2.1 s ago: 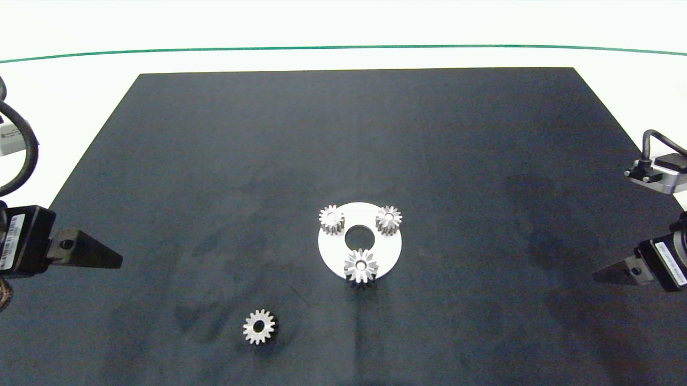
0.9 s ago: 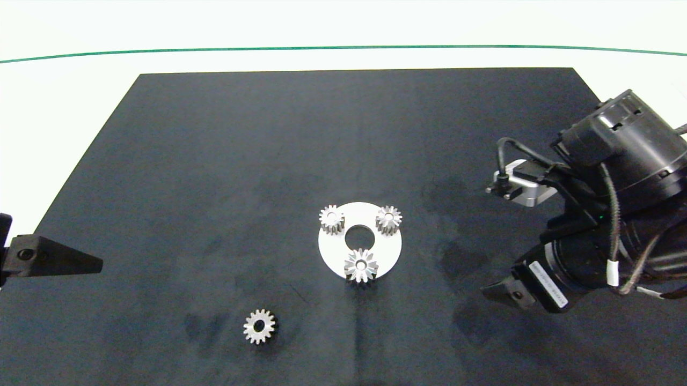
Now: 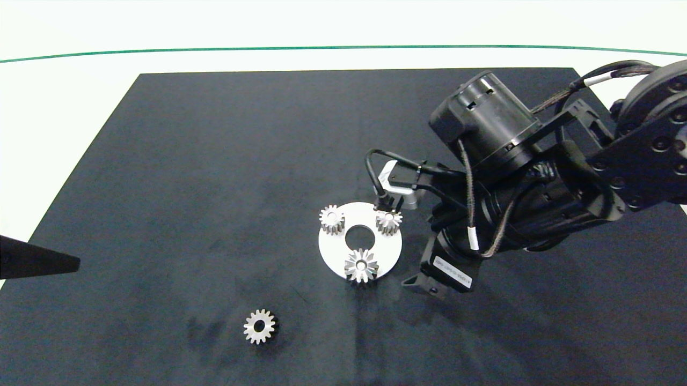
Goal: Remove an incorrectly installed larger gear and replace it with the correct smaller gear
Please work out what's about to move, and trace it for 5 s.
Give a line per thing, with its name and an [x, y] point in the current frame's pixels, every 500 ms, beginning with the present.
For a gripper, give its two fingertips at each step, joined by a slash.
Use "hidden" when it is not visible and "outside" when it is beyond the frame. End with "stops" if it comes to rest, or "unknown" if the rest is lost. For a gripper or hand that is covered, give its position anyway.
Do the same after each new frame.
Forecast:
larger silver gear: [361, 266] [361, 266] [361, 266] [361, 266] [361, 266] [361, 266] [361, 268] [362, 266] [363, 259] [394, 272] [438, 295]
robot's left gripper: outside/[74, 266] outside/[53, 267] outside/[46, 267] outside/[44, 267] outside/[44, 267] outside/[42, 267] outside/[36, 265] outside/[33, 265] outside/[30, 265] outside/[27, 262] outside/[24, 262]
robot's right gripper: [408, 279]/[432, 217] [362, 295]/[385, 226] [350, 291]/[374, 227] [351, 294]/[372, 238] [358, 288]/[375, 244] [360, 282]/[374, 248] [362, 279]/[372, 253] [363, 276]/[369, 260] [365, 266]/[368, 258] [384, 271]/[384, 268] [451, 295]/[452, 293]

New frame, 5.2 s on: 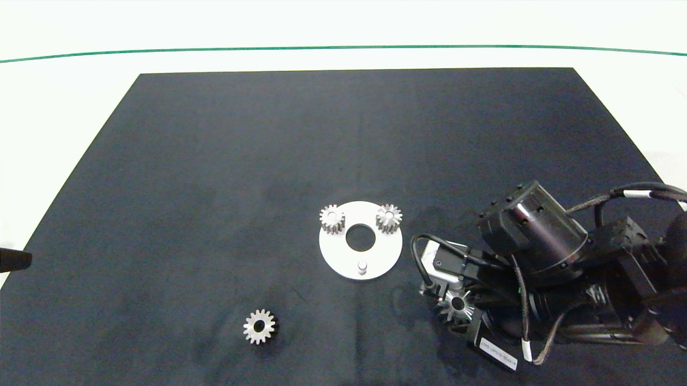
larger silver gear: [457, 306] [464, 313] [470, 321] stops
robot's left gripper: outside/[22, 262] outside/[22, 263] outside/[22, 261] outside/[23, 262] outside/[24, 263] outside/[26, 265] outside/[63, 266] [14, 272]/[108, 269] [129, 284]/[214, 277] [191, 316]/[271, 325] [213, 317]/[288, 325]
robot's right gripper: [458, 307]/[459, 305] [478, 329]/[479, 327] [479, 333]/[479, 331] [464, 364]/[487, 298] [463, 363]/[486, 296] [470, 344]/[500, 278] [542, 277]/[603, 237] [582, 249]/[654, 219] [592, 238]/[667, 208] stops

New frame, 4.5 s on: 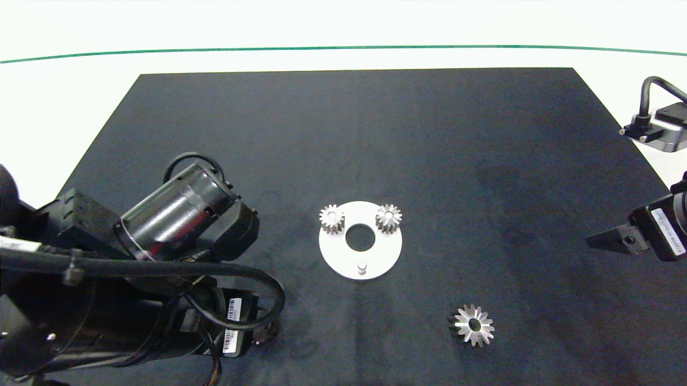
robot's left gripper: [194, 316]/[274, 325] [213, 317]/[288, 325] [217, 321]/[290, 327] [215, 321]/[286, 325] [227, 326]/[286, 330] [241, 330]/[288, 332] [248, 330]/[284, 332] [252, 331]/[284, 333] [262, 330]/[283, 331] [268, 333]/[282, 334] [280, 326]/[285, 326]

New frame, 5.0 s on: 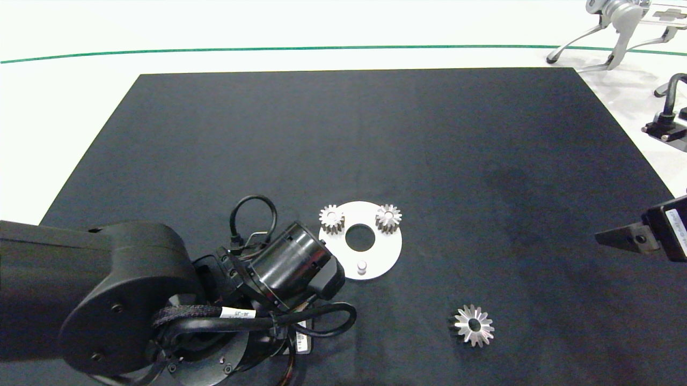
robot's left gripper: [280, 326]/[285, 326] [280, 323]/[280, 323] [293, 299]/[293, 299] [325, 273]/[325, 273] [354, 273]/[354, 273] [366, 269]/[366, 269] [377, 270]/[377, 270] [372, 274]/[372, 274] [361, 263]/[361, 263] [371, 261]/[371, 261] [364, 265]/[364, 265]
robot's right gripper: [602, 232]/[682, 206] [608, 230]/outside [636, 221]/outside [677, 222]/outside outside stops

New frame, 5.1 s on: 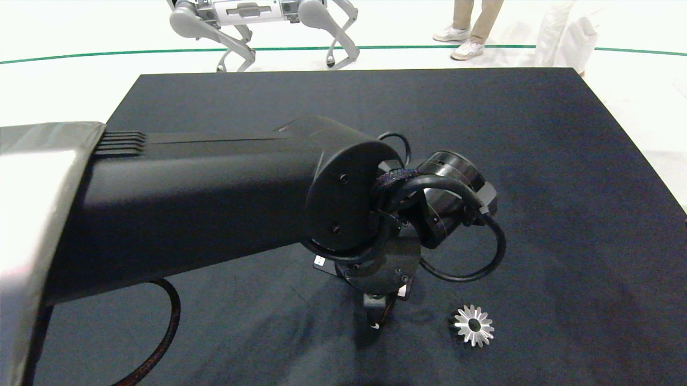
robot's left gripper: [362, 266]/[362, 266] [360, 267]/[360, 267] [360, 266]/[360, 266] [354, 268]/[354, 268] [355, 268]/[355, 268] [356, 266]/[356, 266] [355, 264]/[355, 264] [356, 266]/[356, 266] [357, 269]/[357, 269] [325, 259]/[389, 280] [311, 254]/[378, 270]

